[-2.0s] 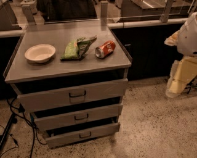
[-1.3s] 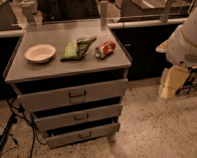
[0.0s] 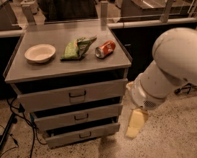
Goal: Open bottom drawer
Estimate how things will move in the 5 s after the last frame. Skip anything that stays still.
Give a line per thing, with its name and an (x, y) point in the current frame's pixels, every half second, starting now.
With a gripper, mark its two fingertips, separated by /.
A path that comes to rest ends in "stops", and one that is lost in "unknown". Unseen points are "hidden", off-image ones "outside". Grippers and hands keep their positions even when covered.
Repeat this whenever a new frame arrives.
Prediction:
robot gripper with yellow fingers: (130, 138)/(128, 130) (116, 148)/(114, 140) (111, 153)/(109, 149) (105, 157)/(103, 157) (100, 157)/(99, 157) (97, 157)/(96, 157) (94, 157)/(93, 157) (93, 157)/(93, 157) (93, 157)/(93, 157) (91, 157)/(91, 154) (86, 155)/(87, 149)

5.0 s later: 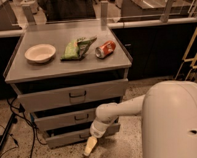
robot gripper with yellow fingers: (86, 155)/(87, 149) (87, 154)/(88, 148) (87, 152)/(88, 147) (90, 149)/(91, 144) (91, 149)/(92, 144) (91, 150)/(92, 144) (91, 148)/(92, 143) (93, 148)/(93, 142) (93, 147)/(94, 142) (94, 146)/(95, 139) (93, 144)/(95, 132)

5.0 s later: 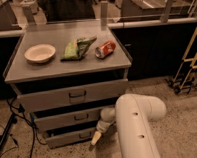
grey drawer with black handle: (83, 133) (83, 133) (83, 134) (83, 136) (84, 137) stops
robot gripper with yellow fingers: (93, 144)/(95, 132) (92, 145)/(94, 130) (90, 149)/(93, 131) (90, 151)/(93, 133) (91, 151)/(94, 136) (91, 150)/(94, 137) (90, 149)/(93, 136) (88, 145)/(92, 132) (88, 144)/(92, 131) (92, 149)/(95, 137) (97, 156)/(100, 143)

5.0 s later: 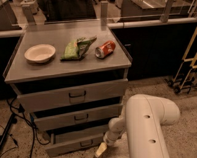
grey drawer with black handle: (84, 139) (84, 139) (84, 139) (84, 139) (84, 139) (84, 141) (85, 144) (86, 144) (86, 144) (86, 145) (86, 146)
robot gripper with yellow fingers: (97, 156)/(100, 143) (96, 155)/(99, 143) (94, 147)/(97, 135) (94, 147)/(97, 136) (94, 150)/(98, 138) (95, 151)/(99, 140) (98, 151)/(101, 143) (100, 155)/(103, 146) (99, 155)/(102, 146) (98, 155)/(102, 147) (100, 156)/(103, 149)

